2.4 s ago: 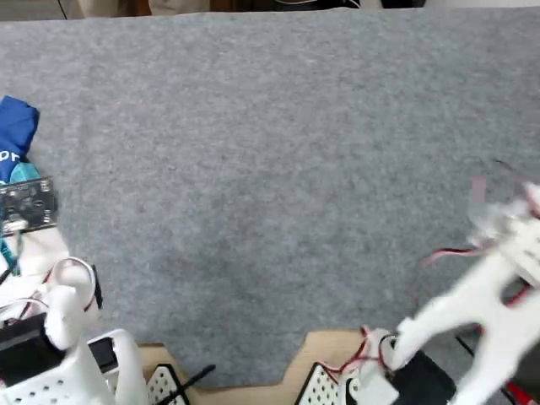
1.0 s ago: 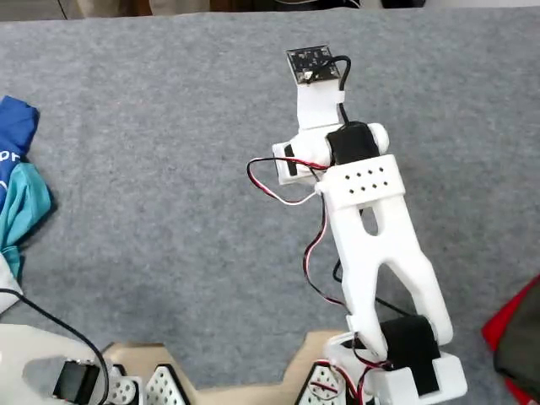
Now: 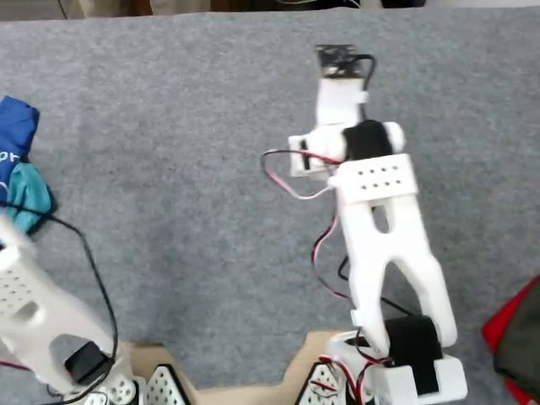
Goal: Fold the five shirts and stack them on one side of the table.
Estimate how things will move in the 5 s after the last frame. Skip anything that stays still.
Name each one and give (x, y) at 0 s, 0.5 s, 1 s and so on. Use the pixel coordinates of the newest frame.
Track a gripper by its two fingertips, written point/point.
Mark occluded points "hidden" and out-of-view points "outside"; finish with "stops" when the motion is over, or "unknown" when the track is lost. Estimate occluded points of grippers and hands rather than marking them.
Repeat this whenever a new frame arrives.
blue T-shirt with white print: (10, 142) (92, 177) (174, 213) (218, 232) (218, 232) (218, 232) (220, 223) (228, 216) (234, 212) stops
left gripper: outside outside outside (155, 155)/(107, 157) outside outside outside outside (56, 198)/(14, 212) (69, 203)/(25, 219) (67, 217)/(25, 231)
right gripper: (322, 166)/(336, 166) (359, 176)/(374, 177) (396, 186)/(413, 188) (336, 192)/(356, 187) (227, 217)/(245, 201) (223, 214)/(233, 205) (277, 180)/(287, 176) (345, 174)/(363, 166) (353, 182)/(376, 172) (288, 193)/(309, 183) (270, 187)/(291, 178)

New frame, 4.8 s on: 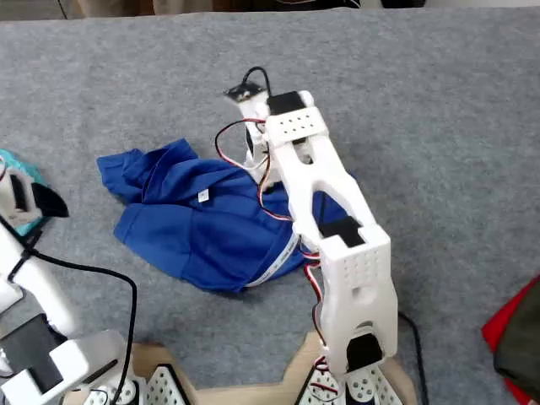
blue T-shirt with white print: (234, 212) (234, 212) (234, 212) (236, 211) (237, 211) (239, 209) (242, 205) stops
left gripper: (68, 216)/(25, 230) (65, 219)/(24, 233) (68, 218)/(25, 232) (70, 218)/(27, 232) (70, 218)/(27, 232) (101, 204)/(56, 215) (179, 168)/(128, 174) (185, 163)/(145, 166) (173, 166)/(147, 167) (167, 174)/(148, 174) (164, 186)/(148, 185)
right gripper: (267, 191)/(288, 181) (275, 181)/(296, 173) (281, 178)/(296, 175) (298, 177)/(309, 173) (308, 173)/(318, 169) (329, 151)/(337, 149) (359, 122)/(368, 122) (364, 118)/(373, 118) (361, 121)/(370, 119) stops

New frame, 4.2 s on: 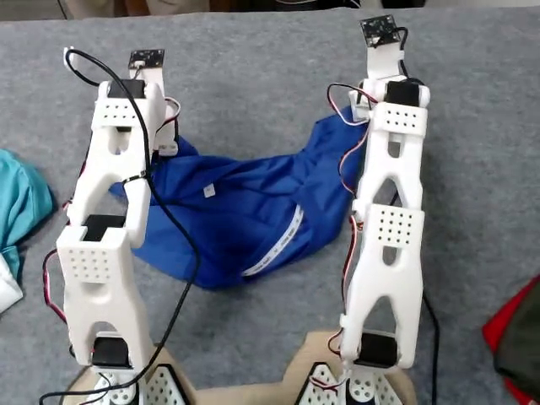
blue T-shirt with white print: (241, 202) (241, 202) (241, 202) (241, 202) (241, 202) (240, 199) (235, 184) (226, 144) (212, 143) (219, 178) (241, 192)
left gripper: (169, 167)/(148, 168) (166, 179)/(148, 178) (163, 191)/(148, 189) (160, 198)/(148, 195) (157, 196)/(147, 194) (156, 183)/(148, 182) (162, 124)/(154, 124) (129, 53)/(119, 54) outside outside outside
right gripper: (360, 121)/(370, 120) (360, 121)/(370, 120) (360, 121)/(370, 120) (360, 121)/(370, 120) (360, 121)/(370, 120) (362, 117)/(371, 115) (368, 93)/(377, 92) (365, 28)/(375, 26) (397, 5)/(411, 5) (466, 13)/(479, 12) (485, 13)/(499, 11)

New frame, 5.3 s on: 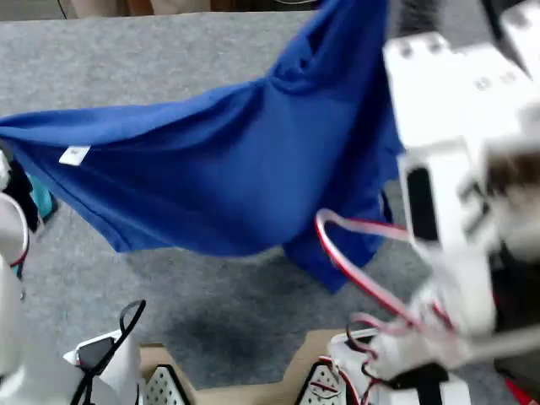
blue T-shirt with white print: (236, 156) (219, 147) (224, 181) (211, 195) (195, 175) (196, 177) (201, 186) (202, 199) (206, 212) (206, 217) (205, 222)
left gripper: (3, 138)/(0, 142) outside outside outside (10, 110)/(2, 113) (40, 118)/(31, 121) (78, 127)/(68, 131) (77, 162)/(67, 165) (58, 191)/(49, 193) (61, 198)/(52, 200) (65, 206)/(55, 207)
right gripper: (417, 0)/(439, 0) (367, 0)/(394, 0) (431, 0)/(461, 0) (372, 0)/(398, 0) (289, 0)/(304, 0) (291, 16)/(301, 14) (312, 36)/(321, 31) (312, 100)/(322, 94) (319, 147)/(328, 140) (315, 203)/(324, 195) (311, 258)/(319, 250)

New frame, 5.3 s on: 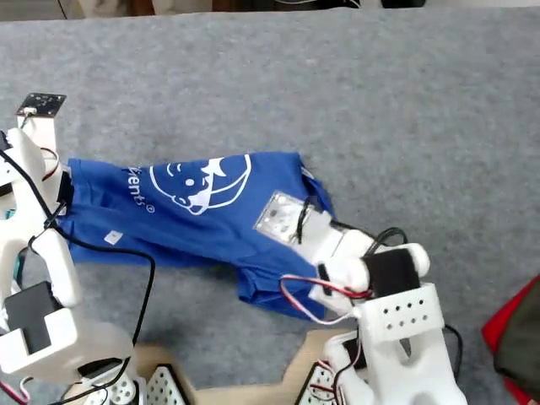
blue T-shirt with white print: (205, 224) (206, 229) (206, 231) (205, 232) (205, 232) (205, 231) (206, 230) (206, 230) (206, 230) (207, 225) (210, 214)
left gripper: (67, 210)/(57, 212) (67, 223)/(54, 221) (71, 235)/(44, 226) (73, 229)/(32, 224) (102, 183)/(60, 184) (103, 179)/(66, 183) (104, 175)/(73, 182) (99, 164)/(68, 172) (92, 164)/(65, 172) (88, 174)/(68, 178) (97, 190)/(83, 191)
right gripper: (309, 292)/(316, 283) (308, 312)/(319, 298) (307, 315)/(321, 294) (307, 256)/(325, 236) (291, 167)/(314, 156) (287, 165)/(309, 156) (283, 162)/(305, 155) (304, 154)/(325, 150) (298, 154)/(320, 150) (280, 157)/(298, 150) (285, 151)/(299, 145)

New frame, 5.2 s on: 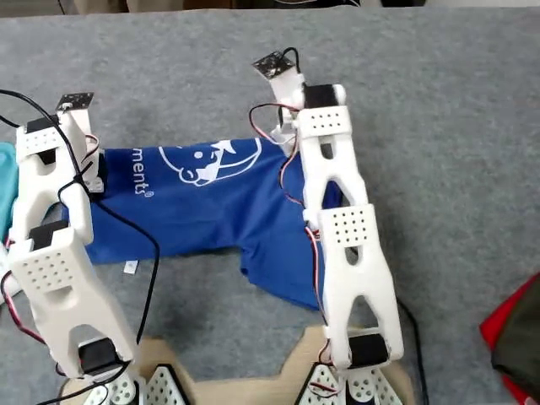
blue T-shirt with white print: (212, 210) (212, 210) (212, 210) (212, 210) (212, 210) (212, 210) (210, 206) (202, 197) (197, 193) stops
left gripper: (100, 196)/(89, 197) (78, 192)/(66, 194) (54, 187)/(42, 191) (60, 204)/(46, 208) (65, 222)/(51, 224) (70, 235)/(54, 238) stops
right gripper: (287, 149)/(300, 143) (291, 188)/(301, 175) (294, 231)/(300, 212) (289, 250)/(294, 231) (285, 269)/(288, 251) (283, 281)/(284, 265) (286, 256)/(287, 246) (284, 212)/(283, 202) (276, 183)/(274, 172) (268, 167)/(265, 154) (289, 186)/(286, 167)

